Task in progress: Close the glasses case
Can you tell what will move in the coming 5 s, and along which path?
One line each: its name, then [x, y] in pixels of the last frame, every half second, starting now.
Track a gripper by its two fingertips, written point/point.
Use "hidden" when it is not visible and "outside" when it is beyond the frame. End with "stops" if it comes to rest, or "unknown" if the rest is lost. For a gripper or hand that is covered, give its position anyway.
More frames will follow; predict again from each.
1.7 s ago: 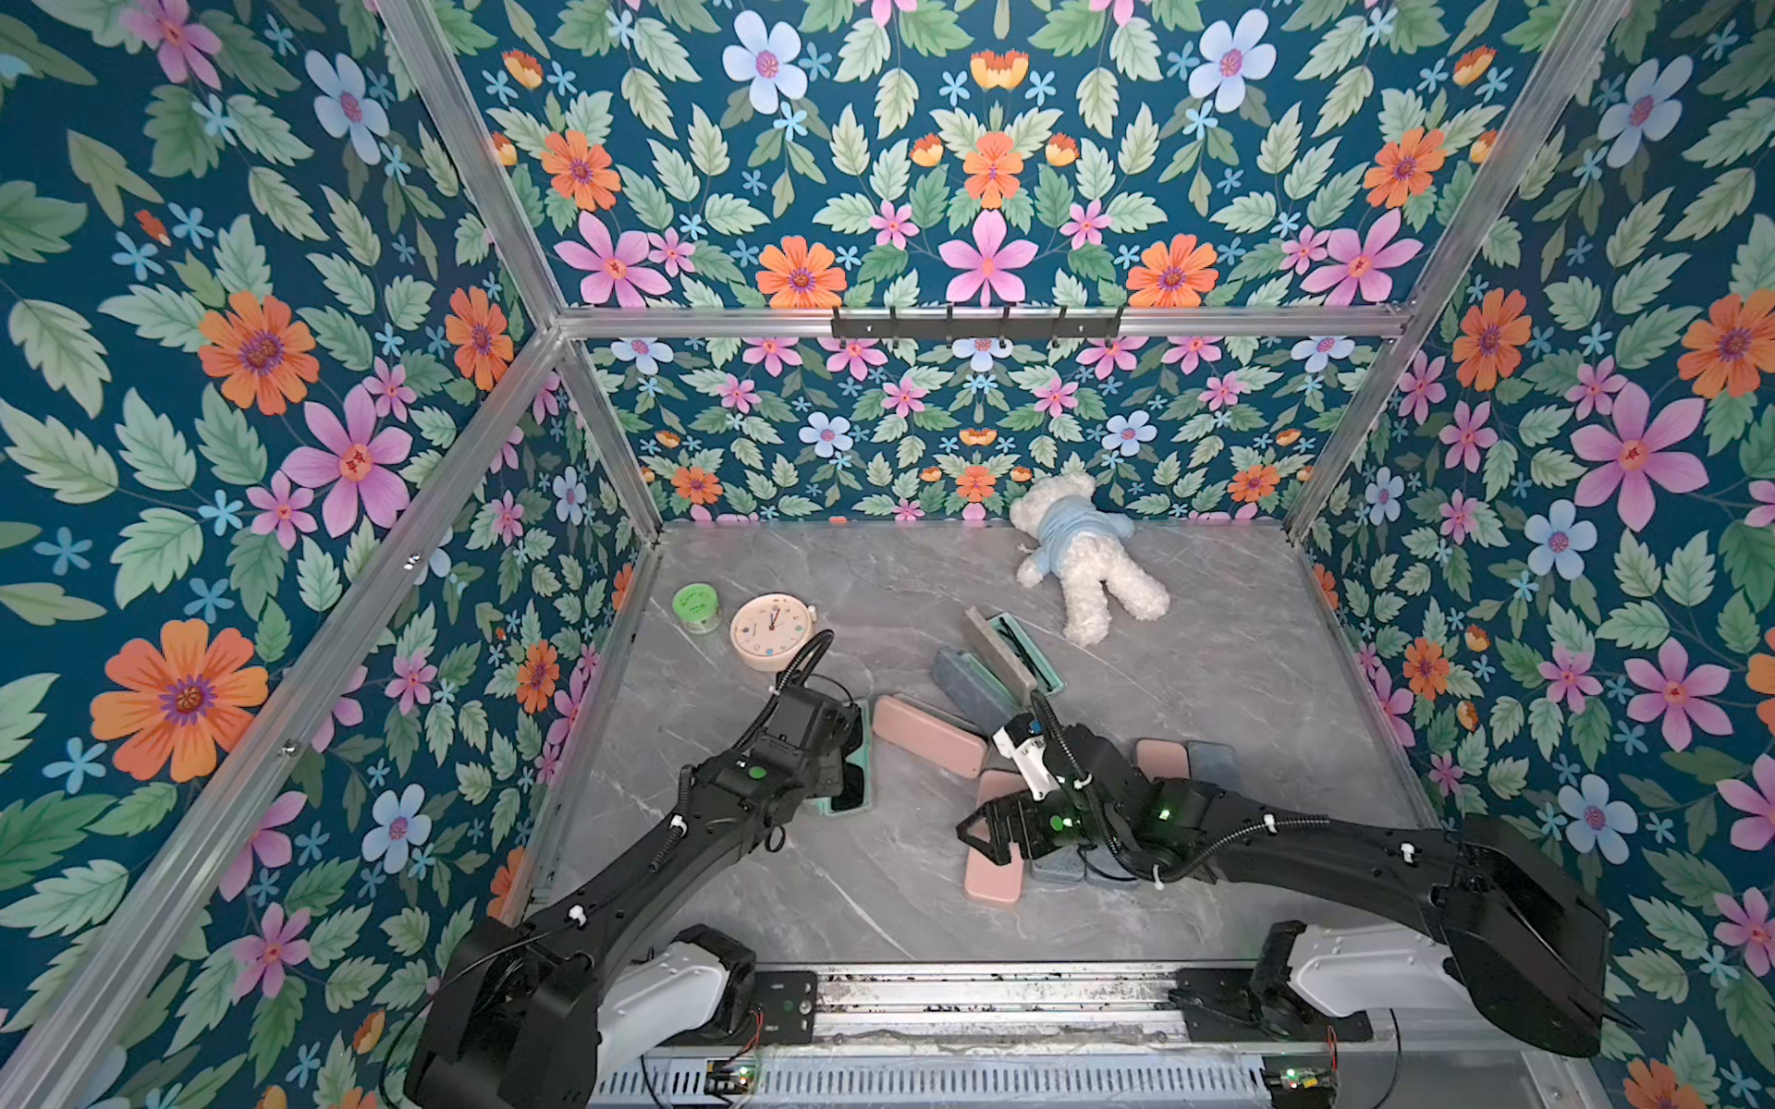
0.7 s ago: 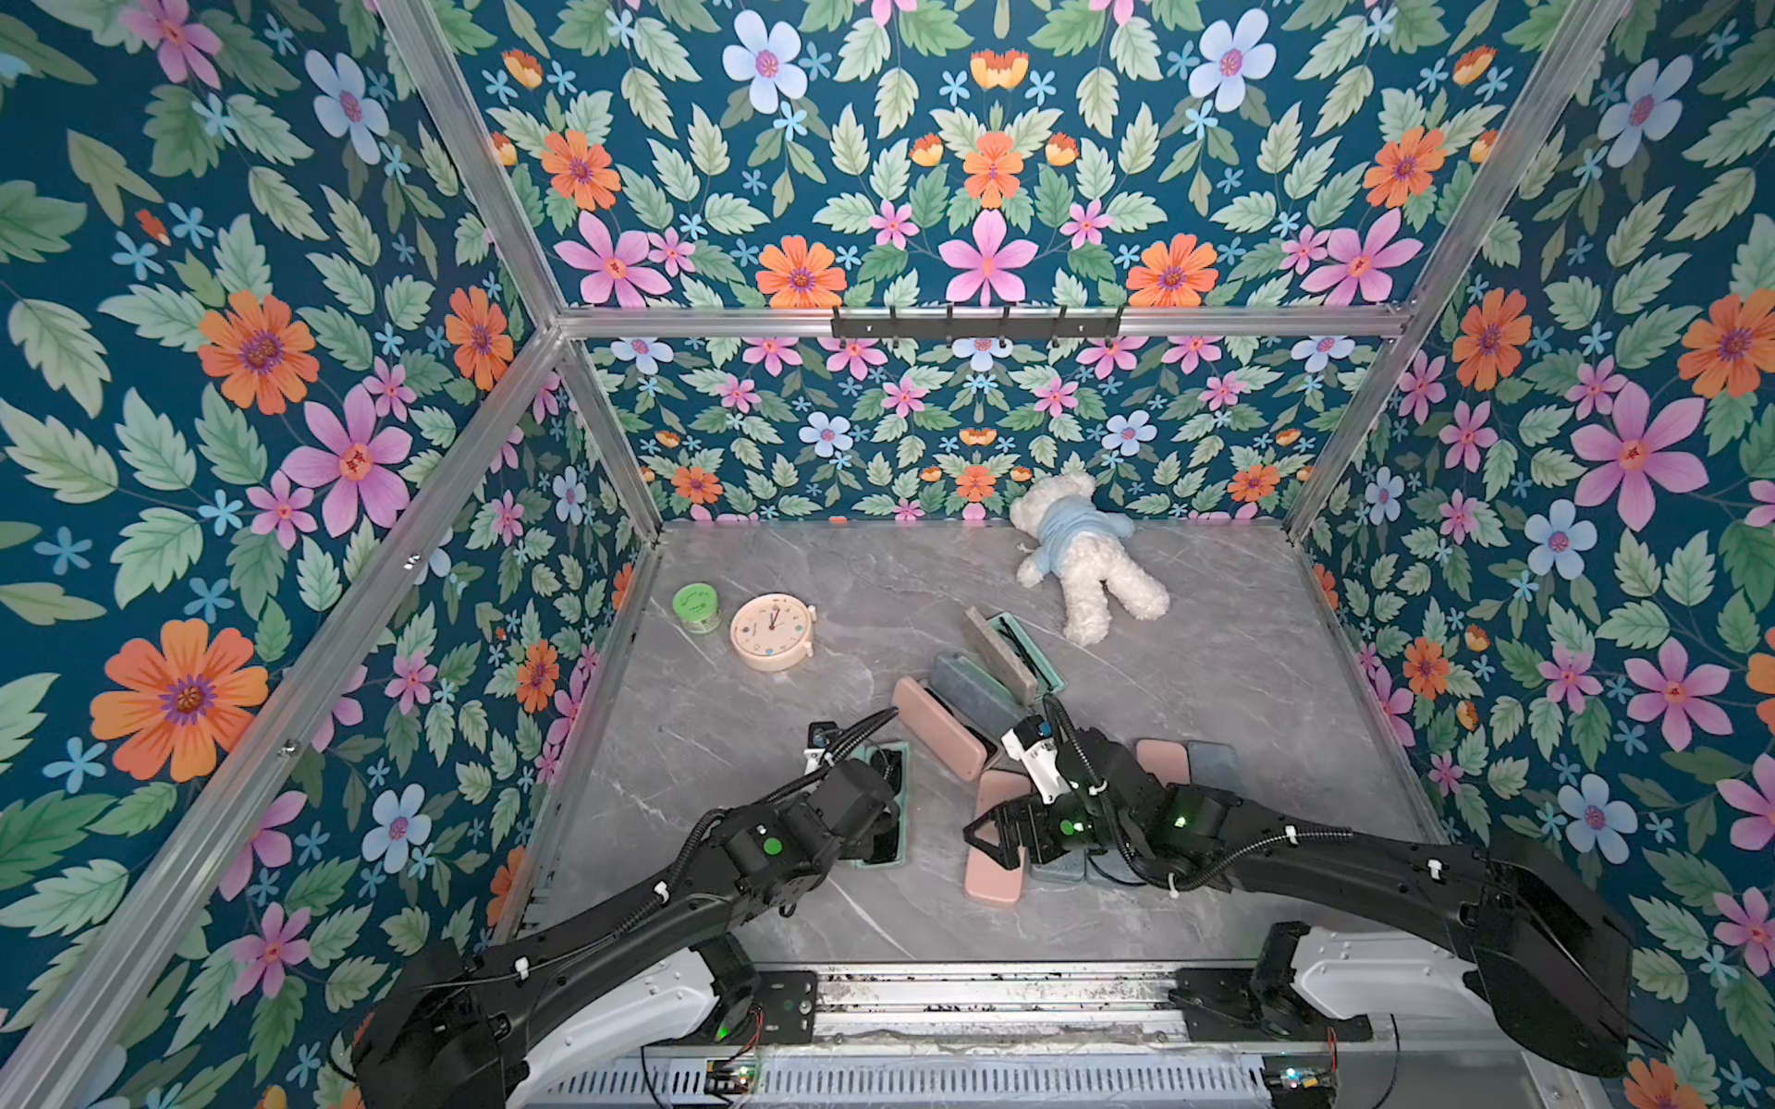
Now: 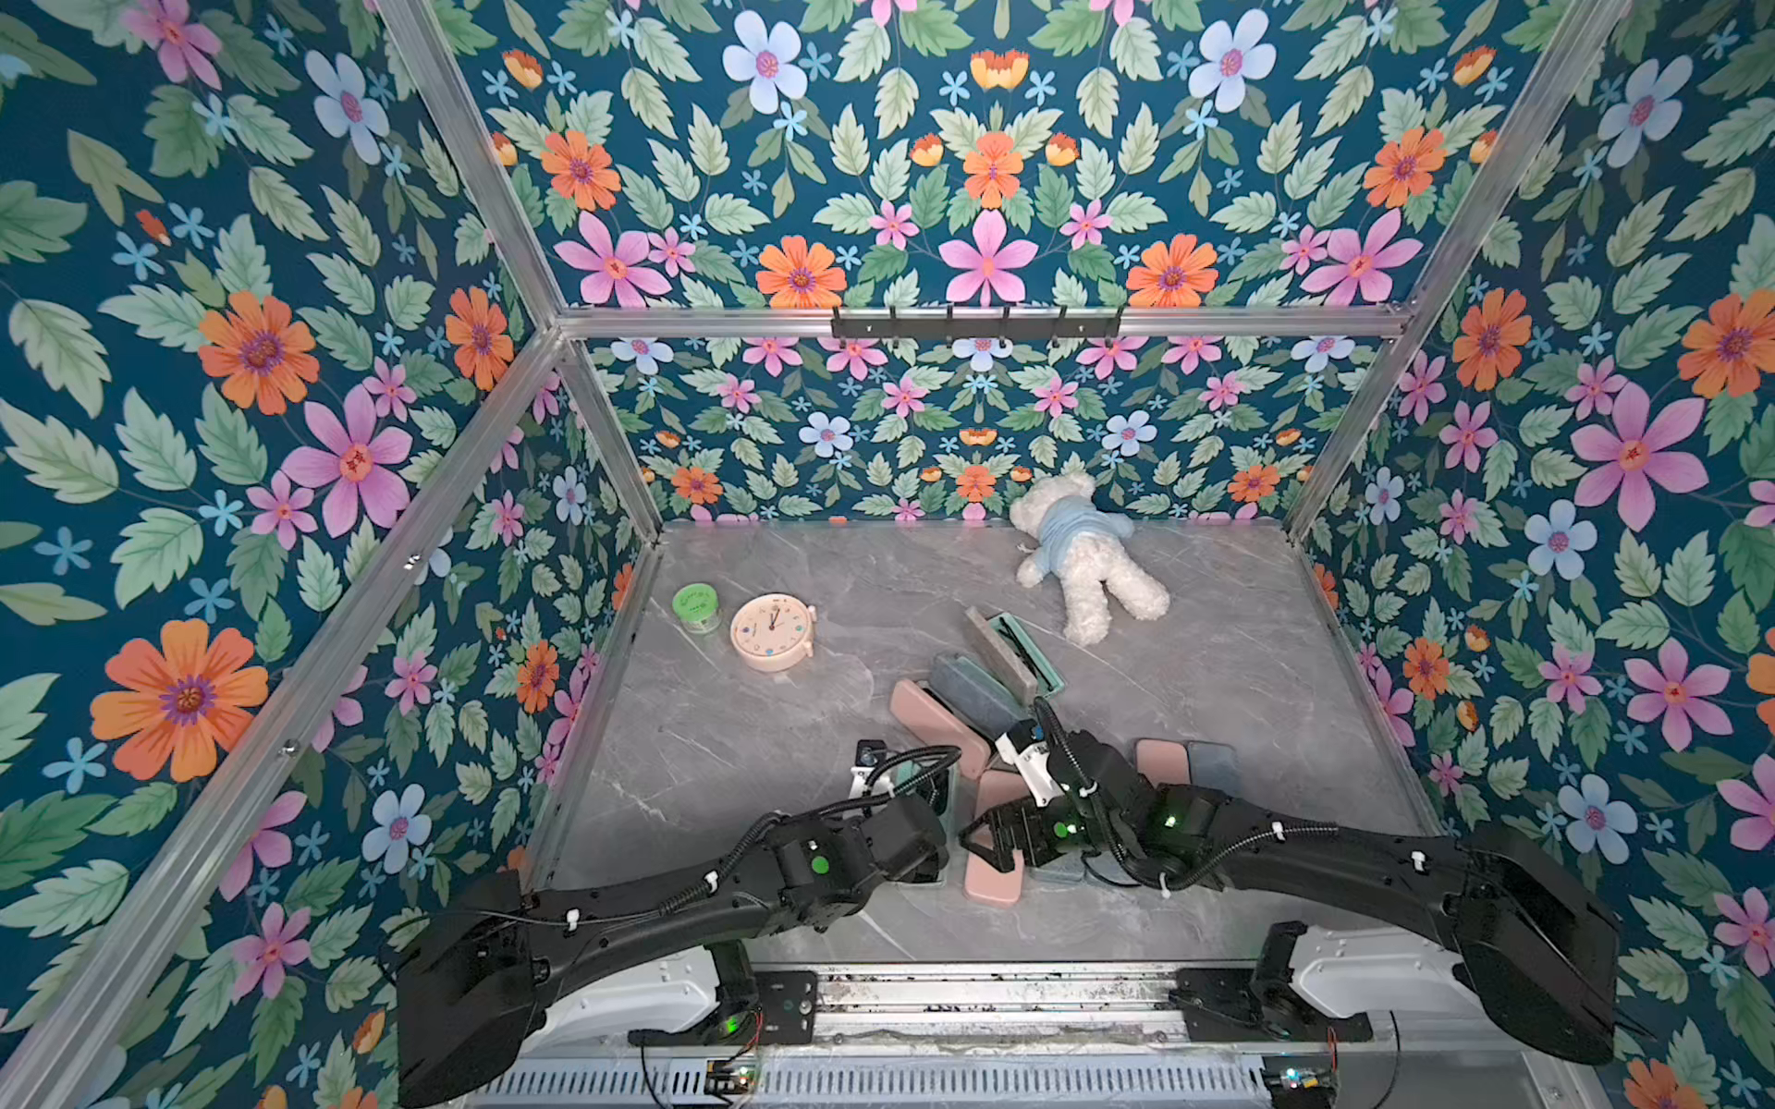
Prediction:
left gripper: [921, 821]/[932, 835] [943, 833]/[953, 848] [956, 838]/[964, 857] [954, 834]/[960, 857] [951, 829]/[957, 857] [925, 820]/[920, 864] stops

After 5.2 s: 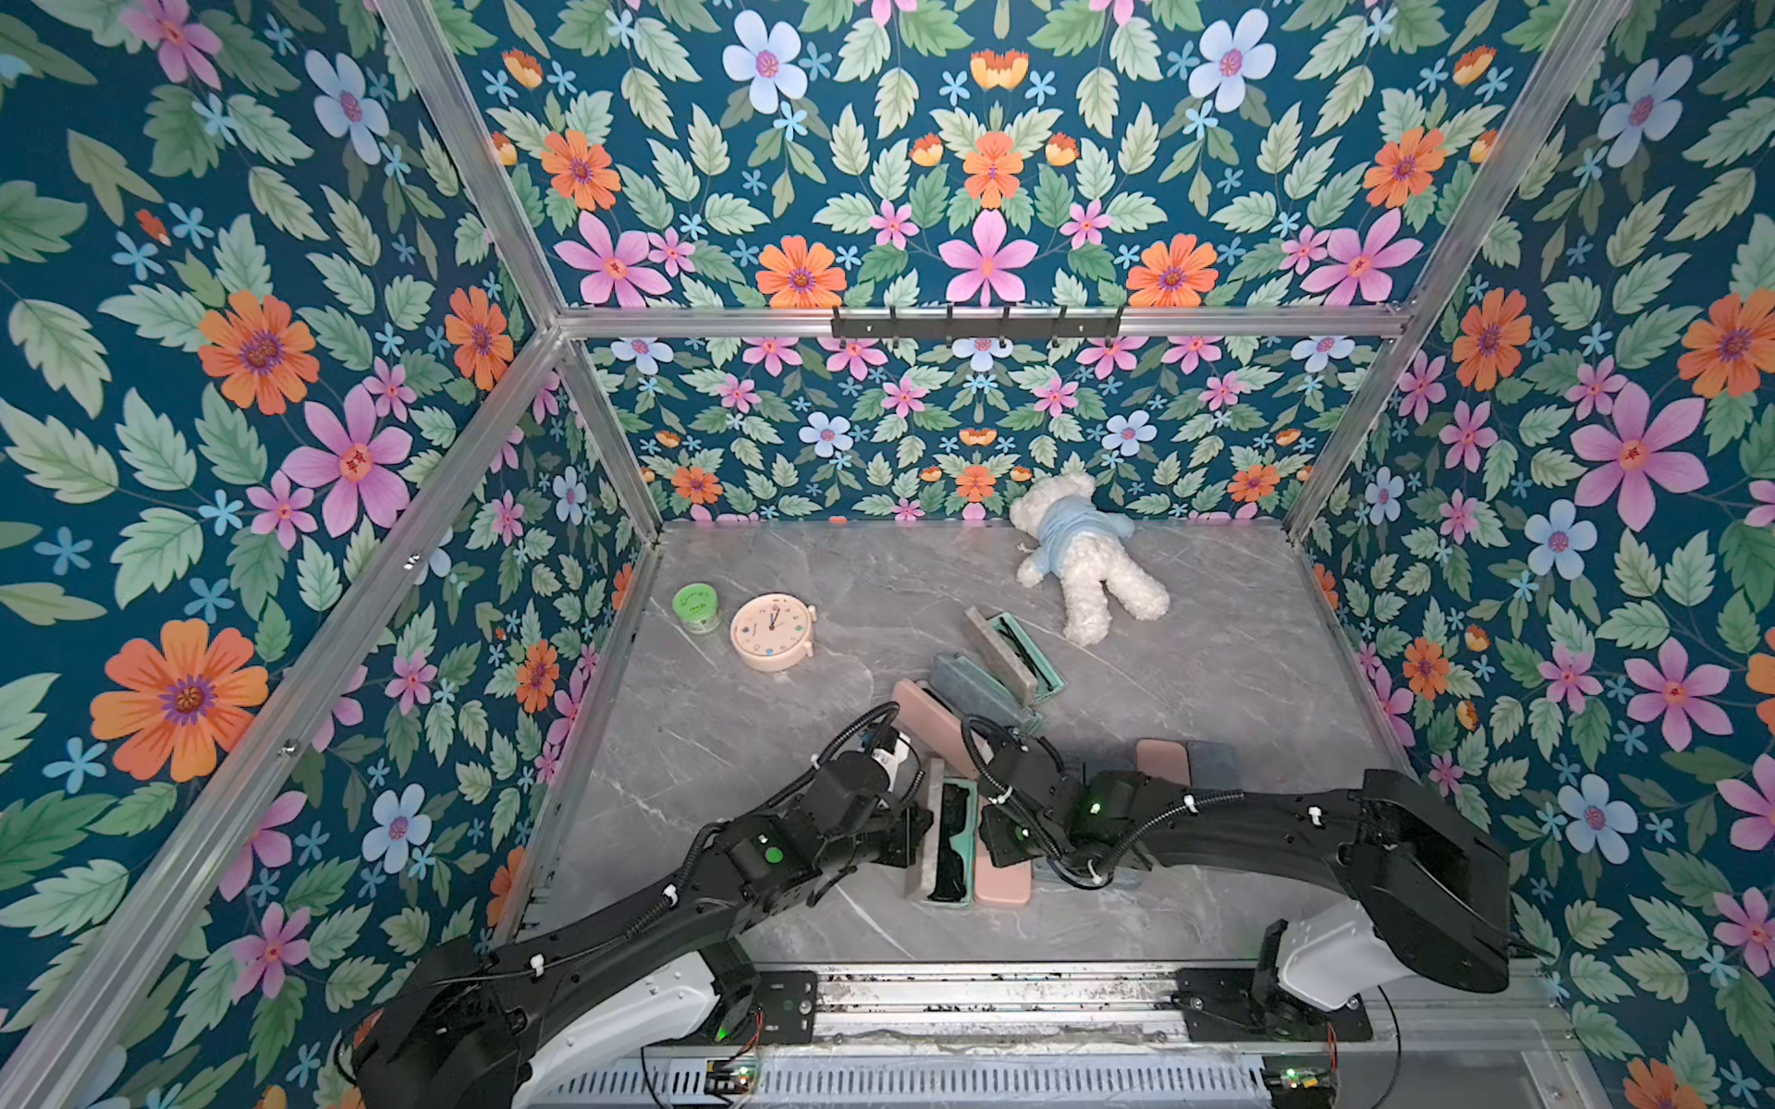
left gripper: [926, 807]/[910, 859] [930, 807]/[913, 859] [934, 807]/[915, 859] [939, 809]/[919, 859] [942, 810]/[921, 859] [945, 810]/[923, 859] [947, 810]/[925, 860] [957, 812]/[933, 862] [947, 764]/[932, 819] [915, 762]/[908, 820] [902, 770]/[894, 831]
right gripper: [976, 823]/[996, 865] [974, 820]/[994, 865] [973, 818]/[993, 865] [973, 818]/[993, 865] [975, 818]/[993, 865] [976, 818]/[993, 865] [977, 818]/[994, 865] [985, 816]/[1002, 863] [982, 787]/[1004, 824] [948, 743]/[973, 771] [933, 725]/[953, 750]

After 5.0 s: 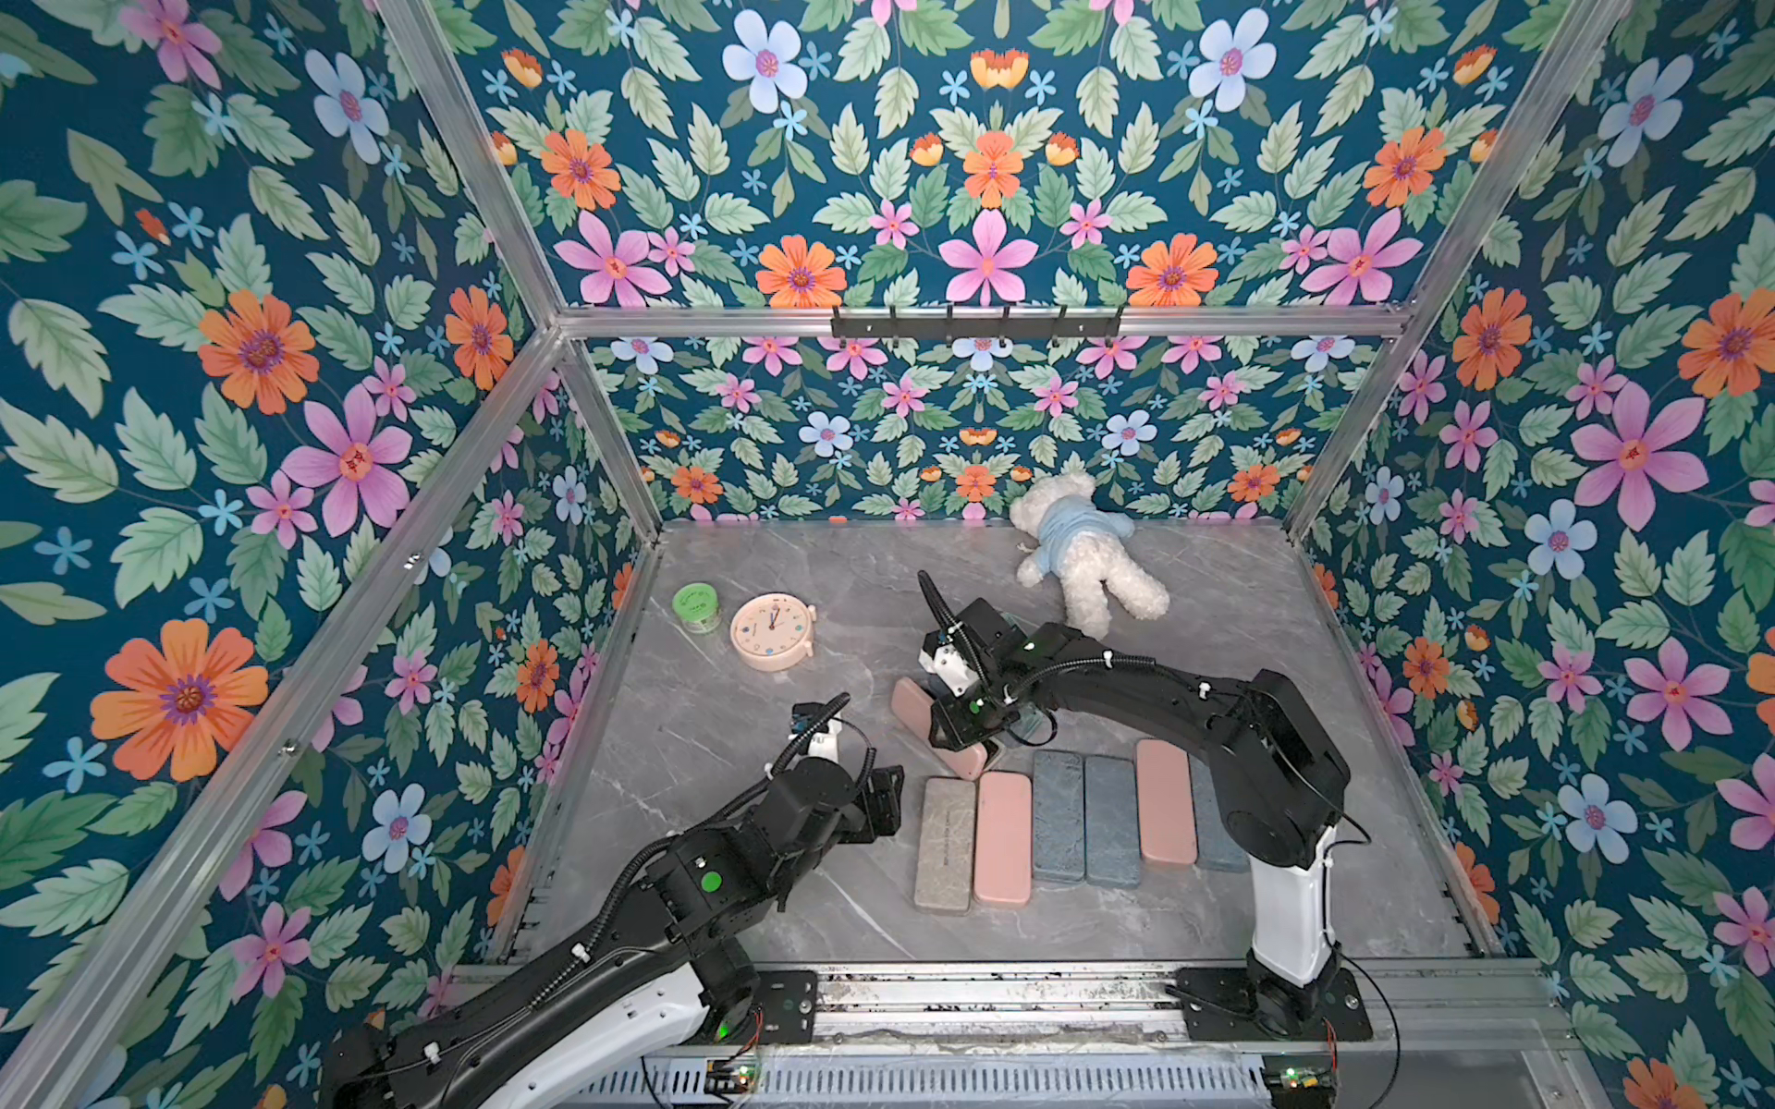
pink glasses case with brown sunglasses: [940, 726] [928, 709] [912, 705] [886, 728] [872, 766] [866, 807] [877, 821] stops
left gripper: [901, 771]/[893, 832] [896, 772]/[888, 833] [889, 772]/[880, 835] [875, 767]/[866, 833] [853, 767]/[847, 832] [842, 775]/[839, 836] [846, 774]/[842, 839] [856, 775]/[851, 840] [862, 776]/[854, 840] [867, 776]/[859, 842] [877, 785]/[866, 847]
right gripper: [932, 724]/[951, 749] [915, 701]/[932, 724] [894, 694]/[911, 716] [864, 717]/[881, 739] [848, 757]/[863, 777] [839, 796]/[853, 818] [849, 814]/[861, 836] [856, 818]/[867, 840] [859, 820]/[872, 844] [866, 825]/[885, 857] [892, 840]/[916, 877]

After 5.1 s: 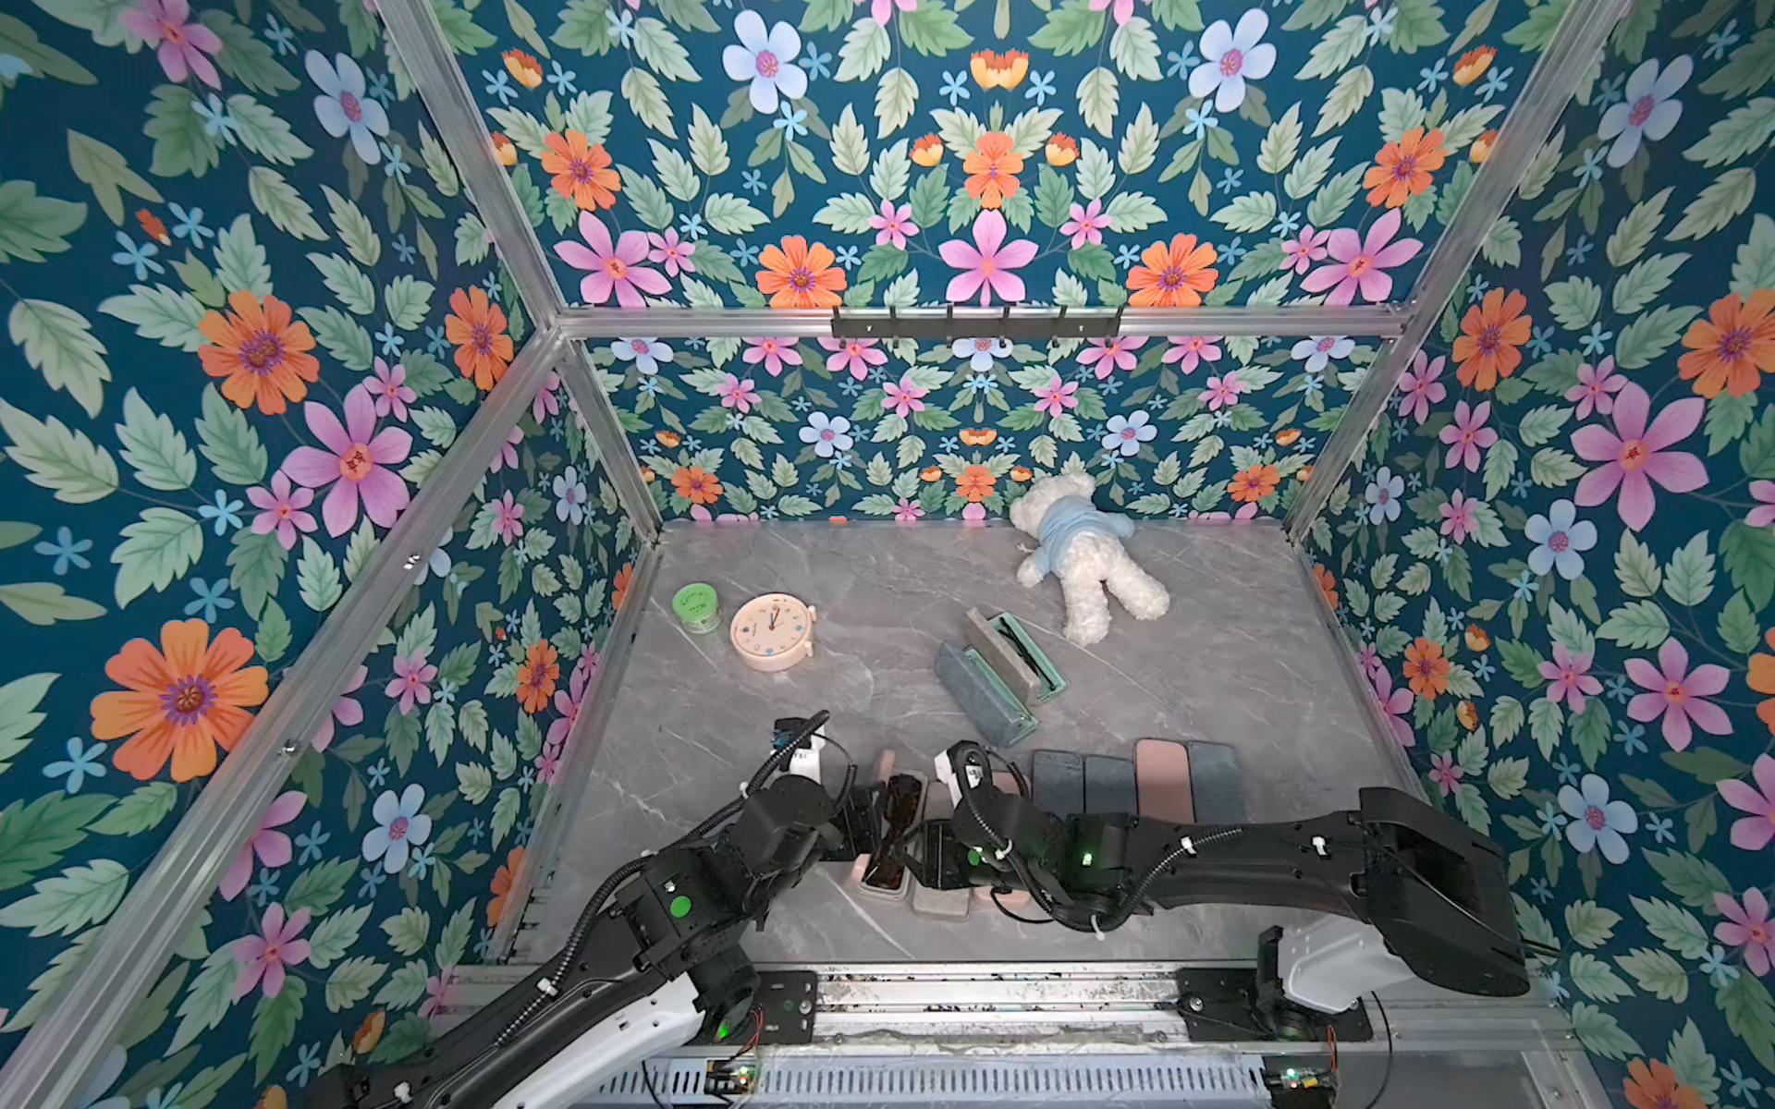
left gripper: [879, 787]/[868, 848] [884, 797]/[872, 858] [882, 801]/[868, 862] [882, 804]/[871, 862] [885, 804]/[871, 862] [888, 805]/[874, 863] stops
right gripper: [899, 843]/[924, 882] [919, 847]/[947, 883] [921, 851]/[951, 887] [918, 851]/[949, 887] [918, 851]/[949, 887] [918, 851]/[949, 887] [918, 851]/[949, 887] [919, 851]/[950, 887] [924, 851]/[954, 887] [933, 851]/[963, 887] [944, 845]/[976, 881]

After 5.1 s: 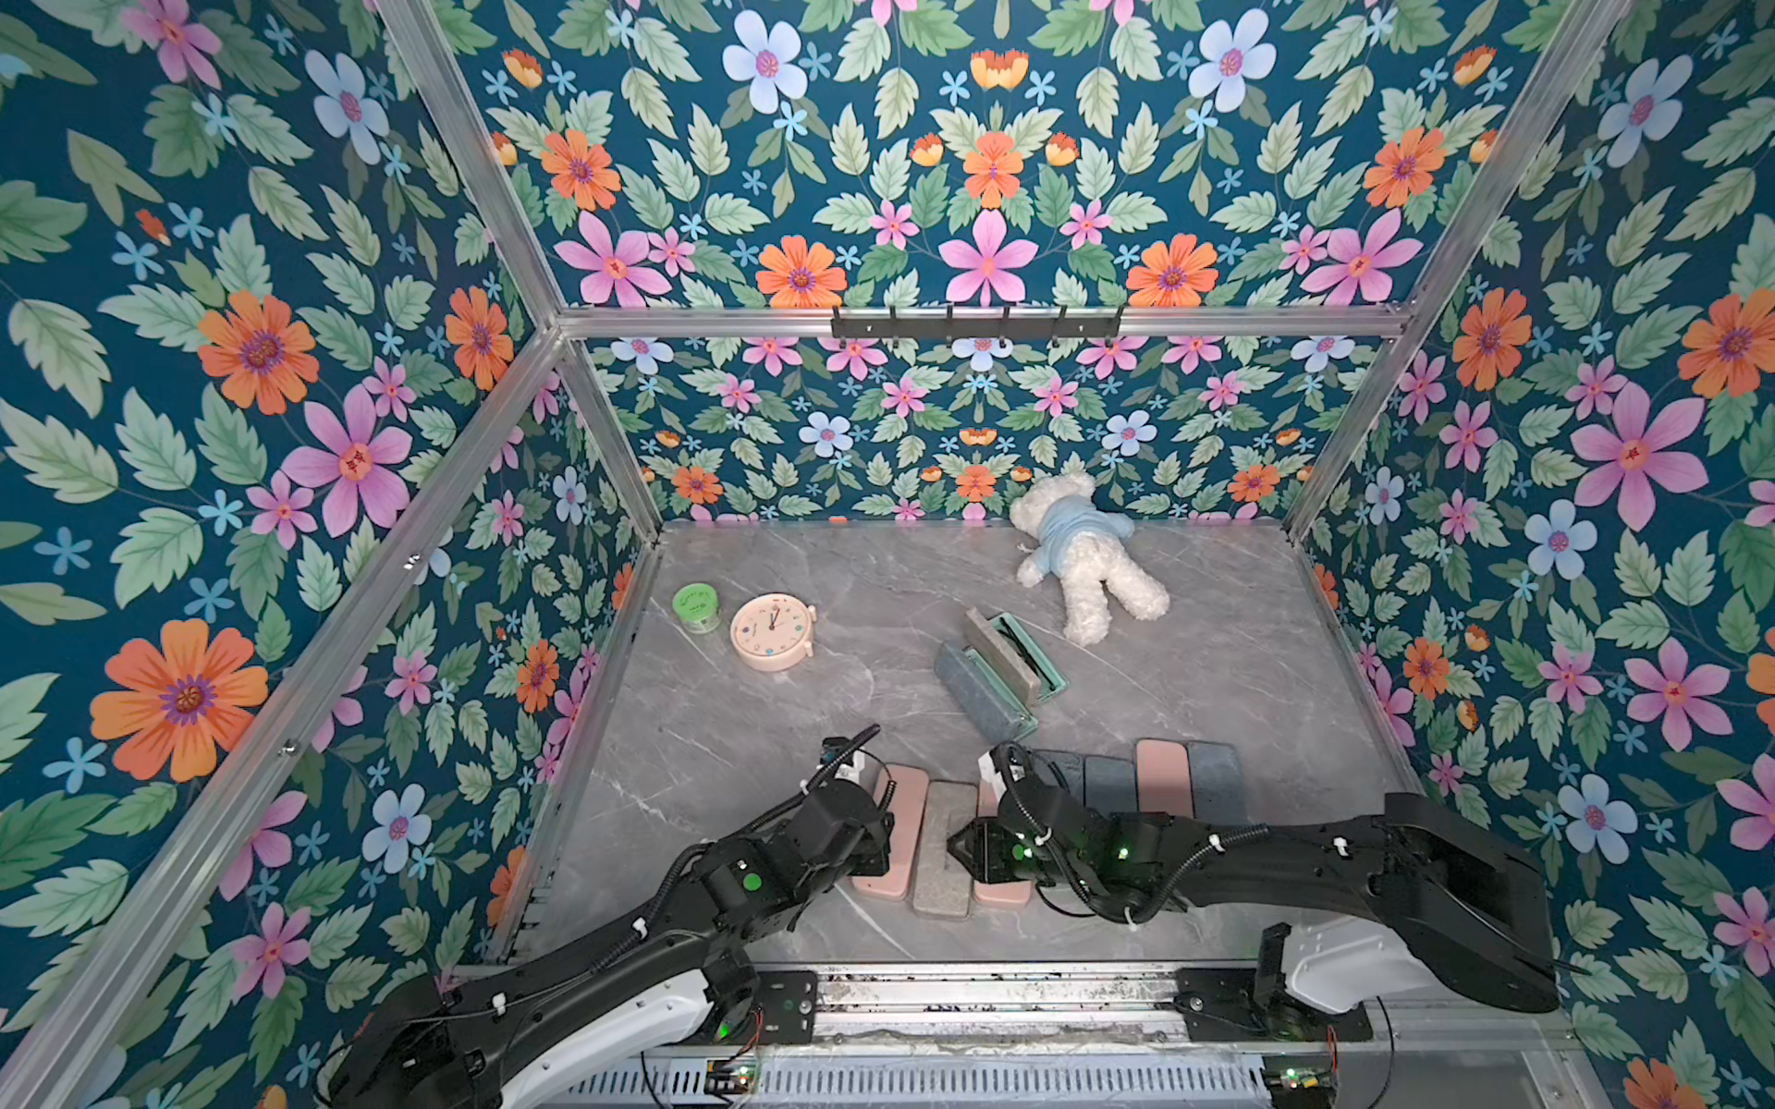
blue-grey glasses case with green lining: [987, 696] [987, 696] [987, 696] [987, 696] [987, 696] [987, 696] [987, 696] [985, 696] [962, 693] [943, 690] [917, 693]
left gripper: [893, 815]/[879, 871] [887, 826]/[874, 871] [892, 845]/[881, 887] [902, 842]/[891, 883] [893, 821]/[885, 869] [878, 796]/[873, 851] [863, 770]/[862, 833] [857, 768]/[854, 835] [857, 768]/[854, 835] [851, 768]/[849, 835] [835, 765]/[835, 832]
right gripper: [946, 843]/[979, 879] [968, 823]/[1004, 862] [989, 812]/[1022, 848] [1004, 754]/[1037, 786] [1001, 730]/[1031, 758] [994, 716]/[1019, 741] [986, 702]/[1006, 724] [979, 699]/[996, 721] [949, 704]/[965, 724] [924, 701]/[940, 718] [897, 704]/[913, 722]

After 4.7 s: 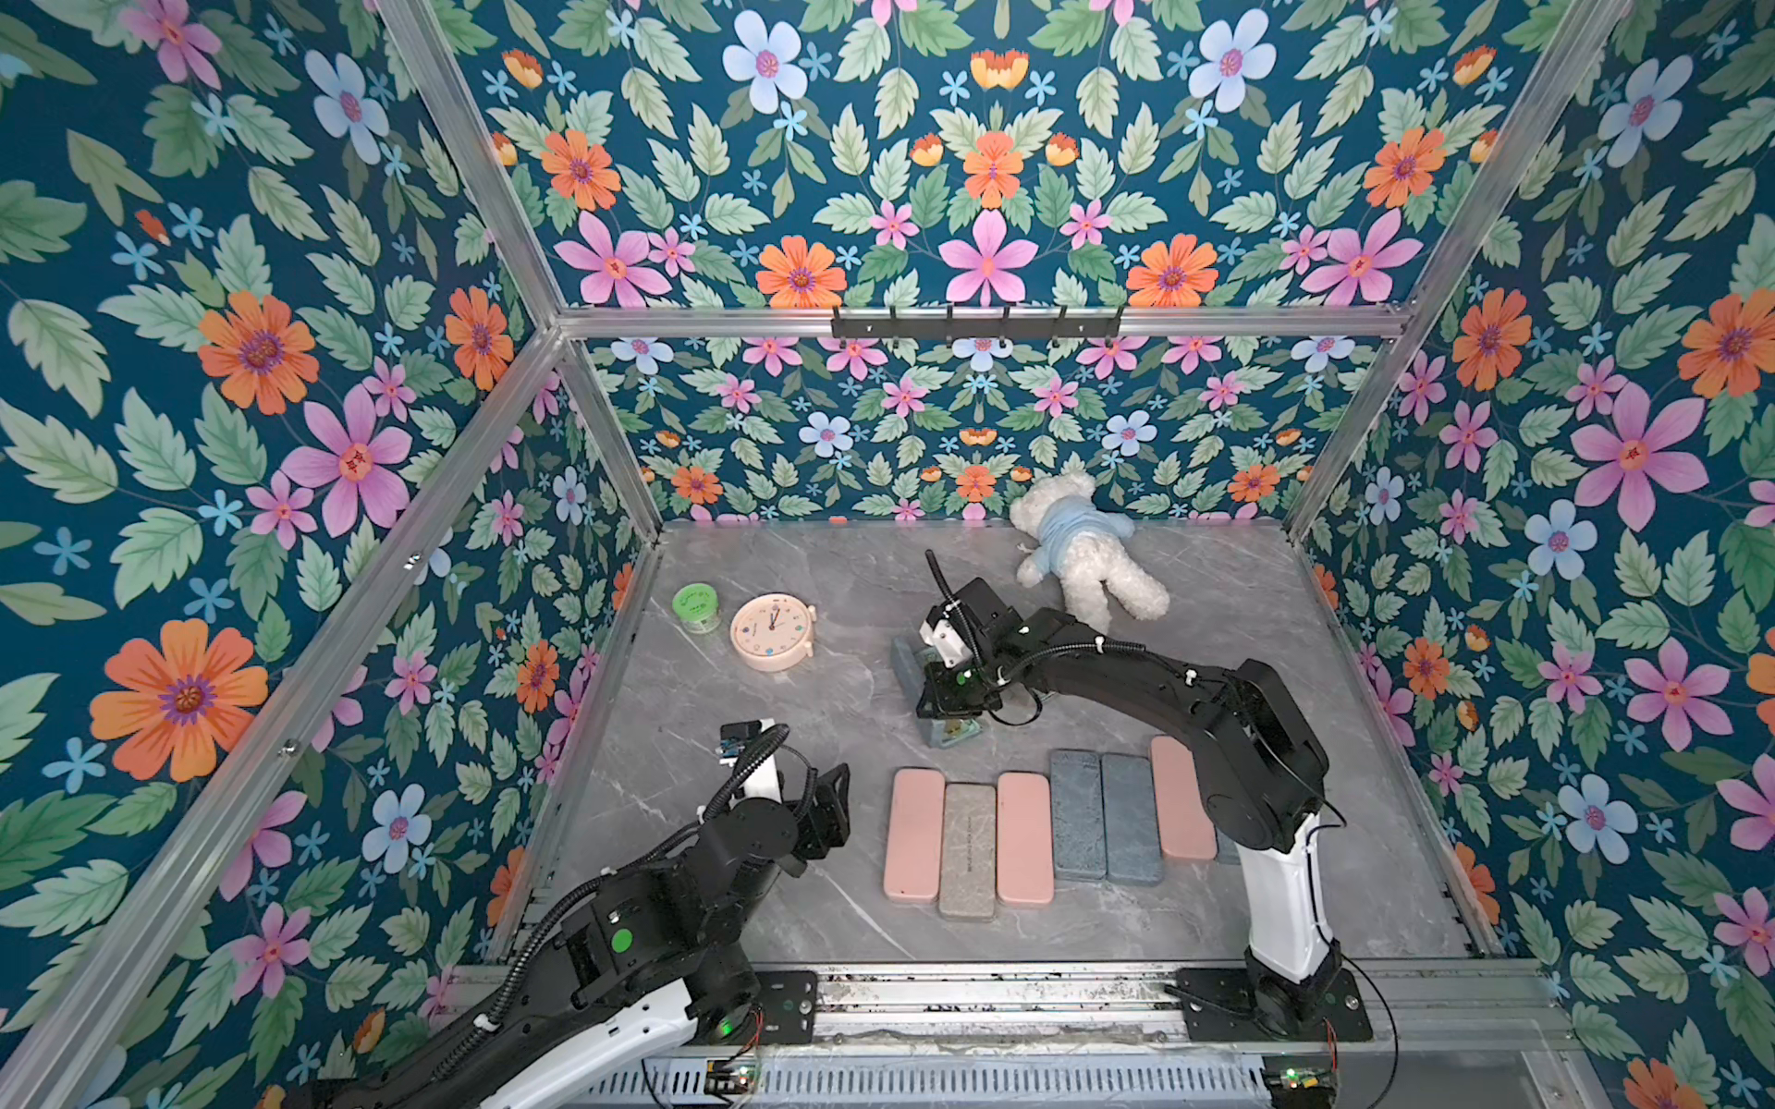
blue-grey glasses case with green lining: [937, 690] [899, 696] [860, 703] [824, 729] [822, 769] [821, 810] [842, 812] [865, 810] stops
left gripper: [846, 768]/[843, 835] [826, 762]/[829, 830] [806, 757]/[815, 826] [793, 757]/[804, 823] [784, 754]/[796, 822] [775, 752]/[789, 821] [774, 751]/[789, 822] [774, 751]/[790, 823] [779, 754]/[796, 823] stops
right gripper: [918, 701]/[935, 718] [878, 707]/[893, 725] [838, 715]/[852, 734] [807, 746]/[821, 768] [799, 794]/[813, 820] [791, 842]/[805, 872] [808, 842]/[819, 874] [826, 835]/[835, 868] [824, 832]/[835, 871] stops

